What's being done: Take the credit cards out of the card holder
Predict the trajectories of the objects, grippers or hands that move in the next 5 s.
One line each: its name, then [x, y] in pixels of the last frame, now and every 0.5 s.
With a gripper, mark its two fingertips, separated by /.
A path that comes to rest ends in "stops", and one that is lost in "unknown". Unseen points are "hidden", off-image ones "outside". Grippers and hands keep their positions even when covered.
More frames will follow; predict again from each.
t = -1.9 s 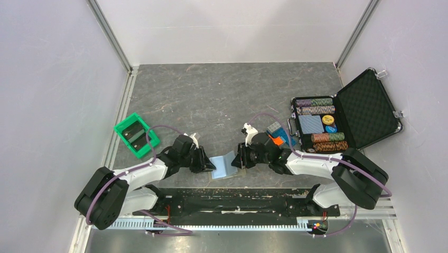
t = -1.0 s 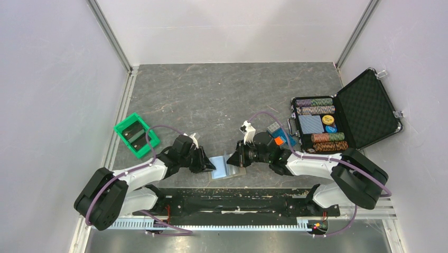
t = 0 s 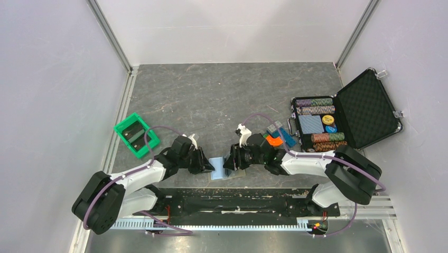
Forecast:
black credit card: hidden hidden hidden [225, 168] [224, 169] [225, 169] [226, 168] [229, 166] [231, 165] [236, 160] [235, 159]
robot's left gripper: [212, 170]/[214, 169] [210, 169]/[213, 168] [211, 160]/[215, 158] [210, 161]/[215, 159] [213, 165]/[216, 164] [214, 169]/[215, 169] [214, 169]/[215, 169] [214, 169]/[215, 169] [214, 169]/[215, 169] [214, 169]/[217, 168] [217, 152]/[224, 152]
robot's right gripper: [224, 166]/[229, 164] [223, 167]/[232, 163] [222, 168]/[234, 162] [223, 166]/[236, 160] [226, 162]/[238, 156] [229, 163]/[232, 161] [228, 170]/[232, 168] [230, 171]/[230, 171] [235, 167]/[235, 167] [242, 162]/[242, 162] [243, 159]/[243, 159]

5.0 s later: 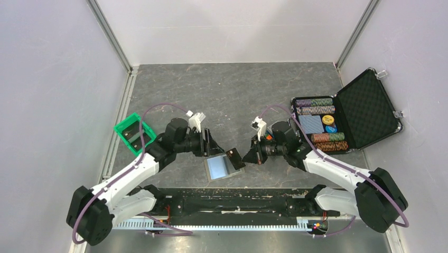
black credit card: [235, 159] [232, 169] [232, 170] [232, 171] [231, 169] [216, 149] hidden hidden [130, 130] stops
robot's left gripper: [217, 151]/[224, 151] [223, 151]/[227, 153] [226, 156]/[228, 158] [227, 159]/[228, 160] [227, 162]/[227, 162] [220, 147]/[220, 147] [156, 118]/[156, 118] [125, 121]/[125, 121] stops
robot's right gripper: [242, 160]/[242, 160] [240, 169]/[240, 169] [240, 171]/[240, 171] [240, 170]/[240, 170] [239, 171]/[239, 169] [239, 164]/[246, 155] [243, 166]/[251, 157] stops

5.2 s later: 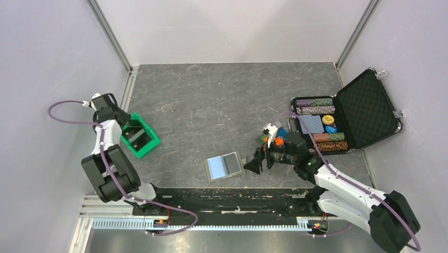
black credit card: [232, 164] [232, 164] [232, 164] [232, 164] [232, 164] [232, 163] [229, 162] [225, 163] [220, 166] stops
robot's left gripper: [124, 121]/[127, 118] [124, 119]/[129, 113] [166, 120]/[172, 116] [198, 146]/[201, 144] [210, 166]/[213, 165] [209, 170]/[211, 169] [210, 170]/[211, 169] [208, 167]/[210, 166] [204, 156]/[208, 155] [207, 159]/[210, 158] [209, 166]/[210, 165]
robot's right gripper: [244, 166]/[253, 155] [246, 165]/[256, 155] [246, 164]/[257, 156] [244, 166]/[253, 162] [233, 162]/[240, 160] [234, 164]/[240, 163] [231, 165]/[234, 164] [225, 168]/[228, 167] [217, 169]/[221, 167] [219, 170]/[224, 167] [224, 162]/[228, 160]

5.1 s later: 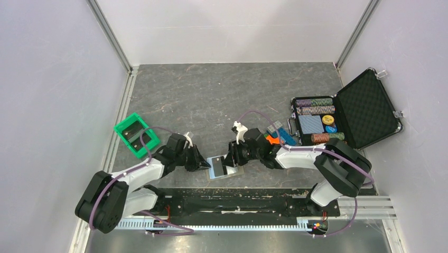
black credit card: [219, 166] [220, 166] [221, 166] [225, 163] [232, 159] [236, 161] [233, 169] [231, 175] [228, 175] [228, 164] [208, 136]
robot's left gripper: [209, 166]/[210, 166] [209, 166]/[210, 166] [209, 166]/[210, 166] [210, 166]/[210, 166] [210, 166]/[211, 165] [209, 159]/[213, 157] [213, 151]/[217, 151] [223, 161]/[226, 162] [227, 166]/[227, 166] [227, 159]/[227, 159] [210, 122]/[210, 122]
robot's right gripper: [224, 163]/[228, 161] [225, 167]/[228, 166] [224, 166]/[226, 166] [228, 165]/[228, 165] [238, 160]/[238, 160] [241, 157]/[241, 157] [240, 167]/[240, 167] [237, 174]/[237, 174] [235, 175]/[235, 175] [235, 177]/[236, 168] [235, 170]/[240, 160]

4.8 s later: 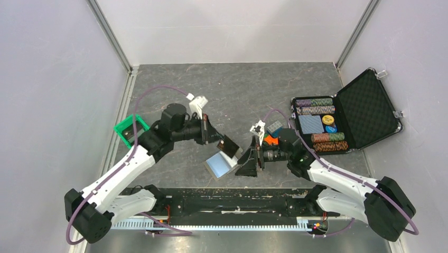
black credit card: [228, 147] [175, 117] hidden [130, 131] stops
robot's left gripper: [224, 137]/[224, 137] [169, 111]/[169, 111] [131, 116]/[131, 116] [121, 124]/[121, 124] [123, 121]/[123, 121] [123, 119]/[123, 119] [123, 120]/[123, 120] [123, 121]/[123, 121] [121, 121]/[123, 119] [120, 120]/[126, 114] [143, 115]/[158, 105]
robot's right gripper: [235, 173]/[237, 162] [237, 170]/[243, 160] [238, 172]/[245, 161] [239, 172]/[245, 160] [240, 170]/[246, 158] [240, 170]/[246, 157] [240, 169]/[246, 157] [240, 169]/[247, 156] [240, 168]/[247, 156] [240, 168]/[248, 157] [243, 160]/[255, 150]

